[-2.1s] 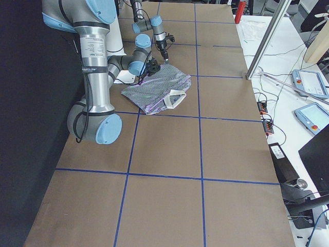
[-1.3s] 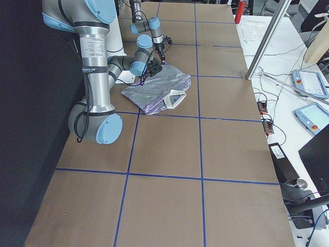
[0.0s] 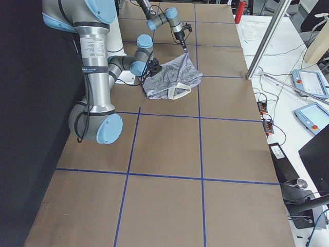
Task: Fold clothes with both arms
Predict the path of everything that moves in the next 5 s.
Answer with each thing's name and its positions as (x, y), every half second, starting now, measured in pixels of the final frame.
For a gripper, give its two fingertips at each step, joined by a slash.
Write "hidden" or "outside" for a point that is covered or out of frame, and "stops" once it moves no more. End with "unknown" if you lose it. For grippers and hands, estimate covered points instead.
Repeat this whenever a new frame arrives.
striped polo shirt: (173, 78) (183, 72) (186, 71) stops
robot's left gripper: (190, 54)/(190, 54) (207, 56)/(207, 56) (213, 55)/(213, 55) (210, 49)/(211, 51) (208, 47)/(209, 49) stops
robot's right gripper: (154, 71)/(144, 78) (156, 71)/(145, 78) (161, 68)/(151, 76) (164, 69)/(157, 77) (163, 70)/(160, 79) (162, 71)/(163, 78) (162, 74)/(163, 80) (160, 81)/(162, 86) (157, 84)/(160, 89) (165, 77)/(167, 81) (170, 77)/(171, 79)

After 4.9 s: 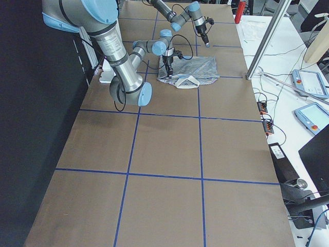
robot's right gripper: (169, 77)/(171, 79) (173, 75)/(174, 77) (175, 75)/(176, 77) (175, 75)/(177, 77) (176, 77)/(176, 78) (178, 75)/(178, 75) (176, 80)/(177, 80) (175, 80)/(177, 83) (175, 82)/(179, 89) (178, 82)/(182, 89) (188, 75)/(191, 82)

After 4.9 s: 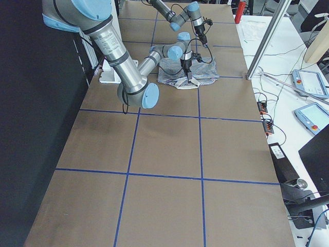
robot's right gripper: (186, 77)/(189, 84) (194, 72)/(197, 78) (197, 73)/(201, 79) (197, 76)/(201, 81) (198, 77)/(202, 82) (201, 84)/(206, 89) (204, 85)/(209, 91) (207, 86)/(212, 91) (204, 80)/(208, 86) (189, 78)/(190, 85) (174, 73)/(170, 82)

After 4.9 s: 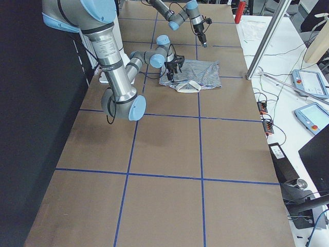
robot's left gripper: (203, 48)/(205, 49) (203, 47)/(205, 48) (203, 47)/(205, 48) (203, 47)/(205, 48) (203, 47)/(205, 48) (203, 47)/(205, 48) (203, 47)/(204, 48) (202, 46)/(204, 47) (200, 47)/(202, 48) (185, 51)/(187, 52) (170, 56)/(173, 57)
robot's right gripper: (176, 74)/(173, 82) (170, 74)/(164, 81) (167, 76)/(161, 82) (167, 77)/(161, 83) (167, 79)/(161, 85) (165, 80)/(161, 85) (164, 80)/(160, 84) (163, 82)/(162, 82) (163, 80)/(163, 81) stops

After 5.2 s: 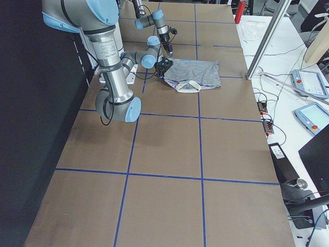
striped polo shirt: (191, 75) (191, 75) (191, 75) (191, 75) (187, 74) (182, 74) (181, 74) (183, 74) (186, 74) (188, 76) (188, 76)
robot's left gripper: (169, 57)/(171, 58) (166, 58)/(168, 60) (163, 59)/(165, 61) (164, 60)/(165, 61) (164, 60)/(164, 60) (155, 55)/(155, 55) (153, 48)/(153, 48) (168, 48)/(168, 48) (180, 48)/(180, 48) (190, 55)/(190, 55) (205, 50)/(207, 51)
robot's right gripper: (163, 79)/(163, 79) (163, 79)/(163, 79) (163, 79)/(163, 79) (163, 79)/(163, 80) (163, 79)/(163, 79) (156, 77)/(156, 78) (156, 71)/(155, 72) (175, 68)/(174, 68) (187, 70)/(187, 70) (197, 75)/(196, 75) (212, 75)/(207, 82)

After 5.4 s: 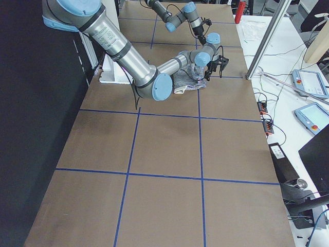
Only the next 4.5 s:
robot's left gripper: (203, 51)/(205, 52) (188, 64)/(188, 64) (185, 70)/(185, 70) (201, 68)/(201, 68) (214, 62)/(214, 62) (205, 53)/(205, 53) (202, 50)/(202, 50) (199, 52)/(199, 52) (189, 61)/(189, 61) (186, 67)/(186, 67)
robot's right gripper: (213, 72)/(207, 81) (210, 72)/(204, 81) (210, 72)/(204, 82) (209, 75)/(203, 84) (205, 74)/(199, 83) (192, 73)/(187, 81) (190, 78)/(189, 78) (201, 78)/(201, 78) (216, 78)/(216, 78) (217, 82)/(217, 82)

